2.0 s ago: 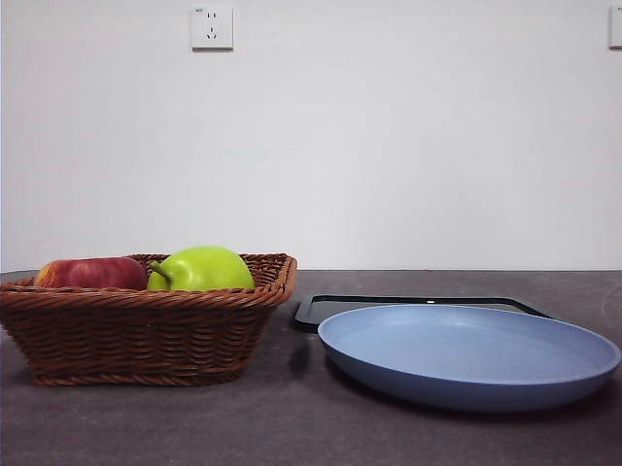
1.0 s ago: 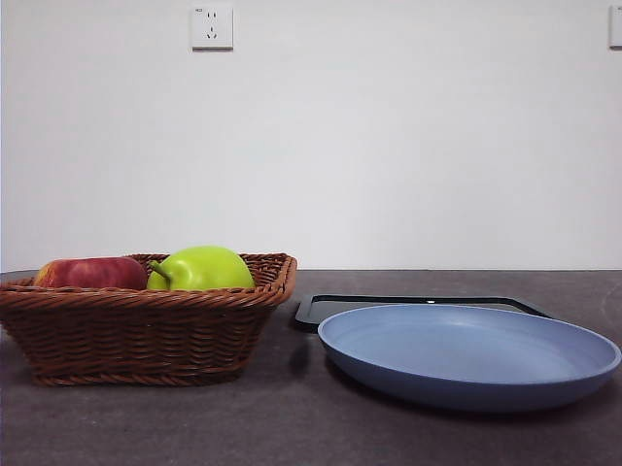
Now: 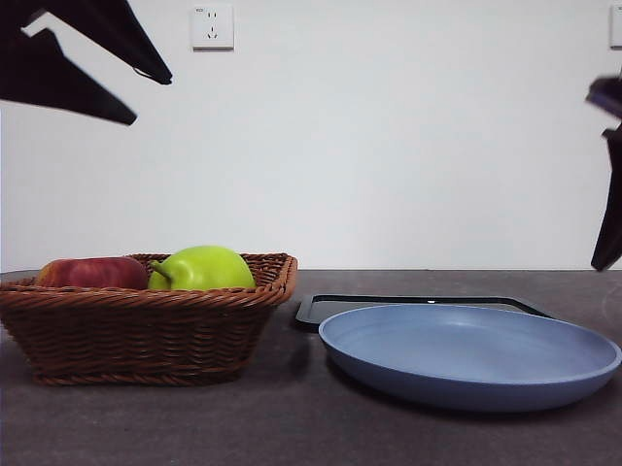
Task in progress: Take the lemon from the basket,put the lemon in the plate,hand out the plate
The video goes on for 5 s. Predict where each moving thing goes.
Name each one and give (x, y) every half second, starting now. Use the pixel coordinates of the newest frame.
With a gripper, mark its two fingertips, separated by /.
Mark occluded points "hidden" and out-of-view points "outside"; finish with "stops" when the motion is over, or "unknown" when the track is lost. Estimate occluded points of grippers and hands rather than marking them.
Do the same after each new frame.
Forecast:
blue plate: (469, 357) (469, 357) (472, 342) (492, 272) (499, 270) (498, 270) (476, 253) (486, 263) (495, 277) (439, 263) (425, 290)
yellow lemon: hidden hidden hidden hidden hidden (203, 174) (435, 88) (460, 219) (469, 232) (424, 236) (417, 271)
left gripper: (133, 120)/(169, 80) (135, 125)/(185, 69) (136, 142)/(190, 92) (165, 206)/(231, 183) (170, 283)/(239, 276) (172, 177)/(233, 173) (391, 107)/(481, 78) (412, 226)/(509, 224) (398, 138)/(487, 100) outside outside
right gripper: (597, 267)/(620, 282) (563, 354)/(604, 369) (583, 333)/(598, 350) (610, 258)/(620, 274) (615, 254)/(620, 271) (616, 254)/(620, 271) (597, 247)/(614, 264) (606, 254)/(620, 272) (614, 266)/(620, 283) (536, 256)/(547, 265) (502, 285)/(516, 294)

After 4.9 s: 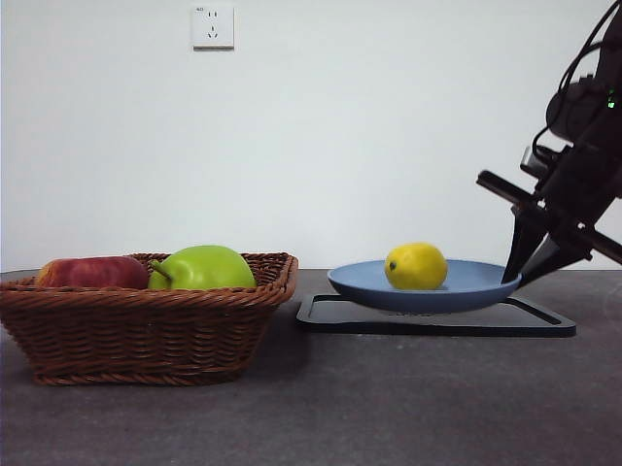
blue plate: (425, 286) (428, 302) stops
yellow lemon: (416, 268) (423, 282) stops
left gripper: outside outside outside (45, 37)/(74, 0) (17, 34)/(45, 0) (15, 43)/(42, 0) outside outside outside outside outside
right gripper: (503, 283)/(511, 290) (495, 289)/(534, 306) (505, 167)/(535, 182) outside outside outside outside outside outside outside outside

